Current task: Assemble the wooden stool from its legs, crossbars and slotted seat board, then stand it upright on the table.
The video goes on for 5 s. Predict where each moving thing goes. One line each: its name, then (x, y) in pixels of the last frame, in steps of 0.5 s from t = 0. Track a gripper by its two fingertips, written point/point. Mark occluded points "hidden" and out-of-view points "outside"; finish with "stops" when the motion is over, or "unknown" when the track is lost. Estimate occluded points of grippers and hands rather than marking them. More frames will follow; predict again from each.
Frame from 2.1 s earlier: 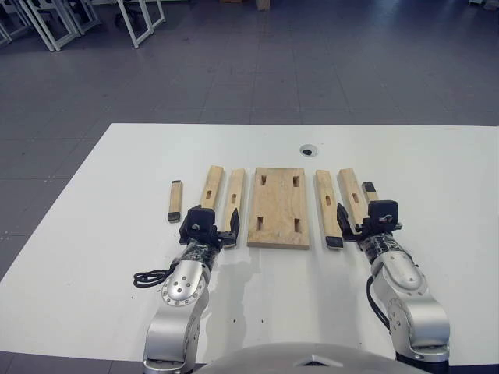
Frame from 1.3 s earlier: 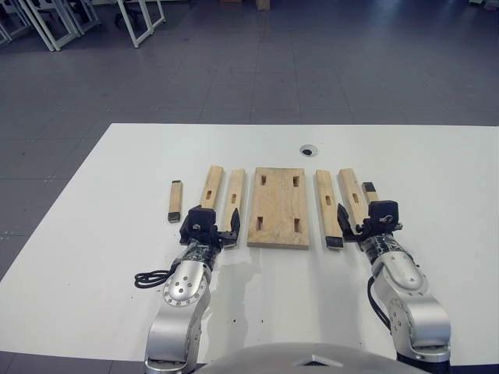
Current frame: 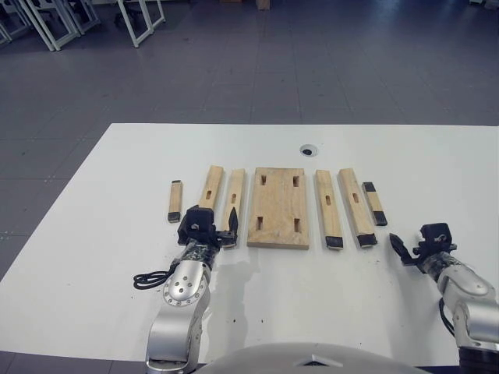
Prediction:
short wooden crossbar with black ends: (375, 203) (372, 203) (370, 202) (402, 166) (299, 157) (288, 169) (277, 181) (247, 169) (213, 152) (199, 156) (197, 175)
left gripper: (190, 208)/(234, 206) (192, 206)/(235, 205) (194, 203)/(236, 203) (203, 173)/(242, 178) (272, 164)/(291, 165) (272, 160)/(285, 160) (272, 155)/(279, 155) (243, 144)/(249, 143) (207, 131)/(213, 129) (190, 134)/(198, 135) (186, 147)/(196, 154)
right gripper: (390, 233)/(429, 232) (379, 226)/(405, 223) (367, 218)/(381, 214) (402, 185)/(412, 182) (307, 183)/(318, 175) (296, 192)/(306, 185) (284, 202)/(295, 194) (282, 204)/(300, 193) (283, 205)/(310, 189) (286, 209)/(318, 191) (292, 213)/(325, 196)

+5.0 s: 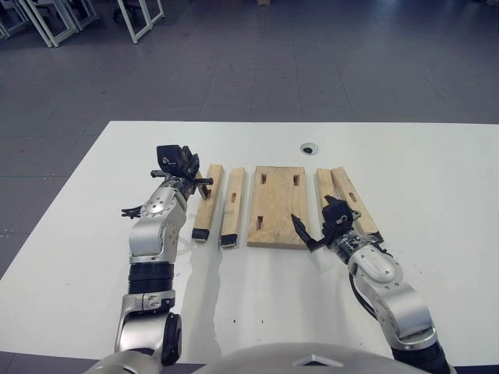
short wooden crossbar with black ends: (197, 175) (197, 178) (197, 189) (199, 193) stops
slotted wooden leg: (207, 203) (206, 203) (207, 214) (210, 216) (211, 218) stops
left gripper: (186, 147)/(196, 154) (189, 150)/(200, 157) (188, 166)/(199, 171) (187, 169)/(198, 174) (188, 172)/(200, 178) (174, 160)/(200, 163) (154, 139)/(193, 137) (151, 132)/(192, 131) (149, 116)/(191, 113) (153, 147)/(200, 144) (181, 247)/(223, 247)

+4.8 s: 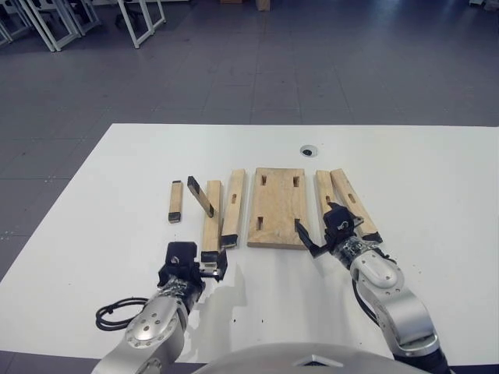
short wooden crossbar with black ends: (200, 196) (200, 196) (198, 196) (179, 62) (241, 36) (268, 53) (281, 72) (303, 84) (312, 91) (305, 104) (295, 137)
slotted wooden leg: (211, 221) (211, 221) (209, 221) (218, 85) (292, 68) (325, 86) (342, 104) (356, 117) (361, 123) (349, 128) (333, 149)
slotted wooden seat board: (279, 208) (279, 208) (279, 208) (279, 208) (279, 208) (279, 208) (279, 208) (279, 208) (279, 208) (274, 226) (266, 236)
left gripper: (178, 249)/(224, 249) (187, 243)/(221, 243) (195, 240)/(215, 240) (198, 135)/(224, 133) (261, 127)/(279, 125) (280, 144)/(296, 147) (283, 161)/(301, 170) (250, 154)/(270, 163) (242, 175)/(259, 198) (248, 211)/(253, 243) (242, 218)/(241, 252)
right gripper: (296, 221)/(328, 203) (294, 219)/(326, 200) (293, 217)/(326, 197) (313, 143)/(342, 142) (305, 95)/(309, 116) (305, 103)/(301, 119) (308, 122)/(301, 127) (325, 132)/(318, 135) (330, 136)/(324, 139) (319, 144)/(318, 143) (308, 167)/(313, 161)

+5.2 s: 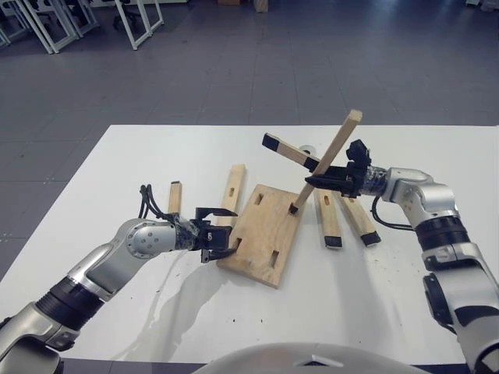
short wooden crossbar with black ends: (292, 153) (288, 161) (272, 167) (273, 165) (289, 167) (293, 170) (295, 172) (297, 172) (299, 172) (296, 173) (285, 178)
slotted wooden leg: (327, 161) (325, 168) (309, 168) (310, 165) (326, 169) (331, 170) (335, 171) (337, 171) (339, 171) (336, 171) (325, 176)
slotted wooden seat board: (264, 235) (263, 235) (262, 232) (265, 232) (274, 240) (281, 241) (285, 241) (287, 241) (289, 240) (287, 241) (281, 247)
left gripper: (238, 215)/(236, 249) (236, 213)/(235, 249) (235, 211)/(236, 246) (236, 212)/(240, 245) (245, 215)/(249, 250) (253, 217)/(258, 251) (258, 218)/(264, 252) (258, 219)/(265, 251) (259, 219)/(267, 251) (248, 222)/(264, 252) (219, 234)/(257, 255)
right gripper: (305, 179)/(312, 171) (303, 188)/(312, 175) (290, 191)/(297, 176) (292, 189)/(299, 173) (306, 192)/(314, 177) (307, 210)/(317, 192) (310, 201)/(324, 186) (317, 150)/(336, 145) (323, 99)/(348, 104) (343, 82)/(375, 100) (357, 209)/(388, 206)

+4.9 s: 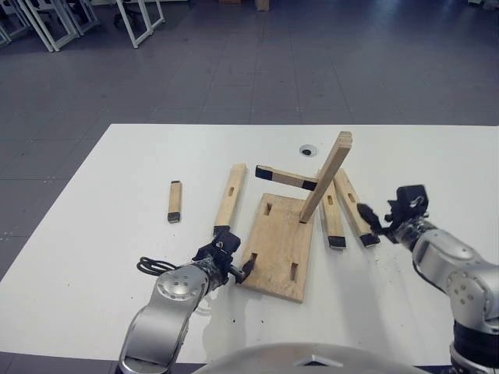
short wooden crossbar with black ends: (286, 178) (279, 178) (279, 178) (279, 178) (279, 178) (279, 178) (279, 178) (279, 178) (279, 178) (283, 184) (290, 194)
slotted wooden seat board: (280, 247) (283, 246) (283, 246) (283, 246) (283, 246) (283, 246) (283, 246) (283, 246) (283, 246) (293, 251) (309, 259)
slotted wooden leg: (355, 207) (355, 207) (356, 207) (426, 51) (278, 118) (259, 169) (248, 183) (224, 173) (216, 166) (225, 174) (236, 191)
left gripper: (218, 236)/(254, 259) (224, 227)/(270, 240) (221, 203)/(261, 212) (233, 188)/(246, 193) (271, 181)/(275, 189) (275, 178)/(280, 184) (268, 171)/(276, 173) (241, 160)/(250, 160) (235, 154)/(243, 154) (244, 163)/(252, 167) (255, 181)/(264, 189)
right gripper: (358, 204)/(389, 201) (356, 231)/(384, 227) (352, 224)/(372, 220) (410, 99)/(428, 107) (318, 193)/(331, 182) (294, 227)/(305, 209) (285, 238)/(297, 220) (296, 247)/(317, 230) (304, 265)/(328, 237) (317, 272)/(339, 241) (337, 267)/(352, 243)

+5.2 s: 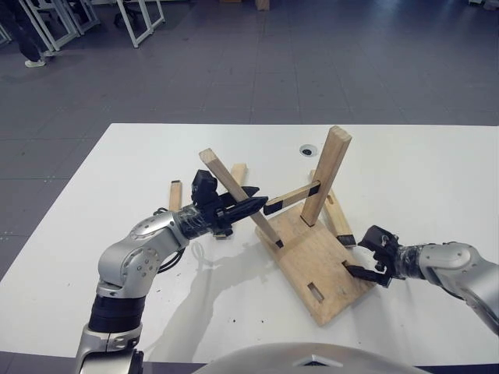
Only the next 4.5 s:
short wooden crossbar with black ends: (292, 198) (286, 201) (280, 204) (279, 206) (279, 206) (280, 206) (281, 205) (282, 204) (282, 202) (282, 199)
slotted wooden leg: (326, 175) (320, 176) (313, 178) (311, 179) (311, 179) (312, 179) (314, 179) stops
slotted wooden seat board: (315, 263) (311, 262) (305, 263) (303, 265) (304, 266) (304, 266) (305, 266) (306, 264) (306, 262) (304, 259)
slotted wooden leg: (241, 198) (237, 198) (208, 169) (200, 162) (214, 184) (228, 205) (233, 212) (231, 217) (235, 217) (244, 209)
left gripper: (260, 189)/(268, 198) (254, 189)/(263, 197) (230, 158)/(239, 165) (224, 152)/(234, 159) (234, 172)/(246, 182) (245, 192)/(259, 205) (251, 199)/(266, 213) (249, 203)/(264, 217) (254, 204)/(267, 219) (262, 199)/(273, 215)
right gripper: (345, 266)/(358, 244) (341, 264)/(354, 242) (337, 264)/(351, 241) (335, 264)/(350, 241) (335, 264)/(351, 241) (335, 263)/(351, 241) (336, 263)/(351, 242) (336, 262)/(352, 241) (336, 261)/(352, 240) (334, 259)/(350, 239)

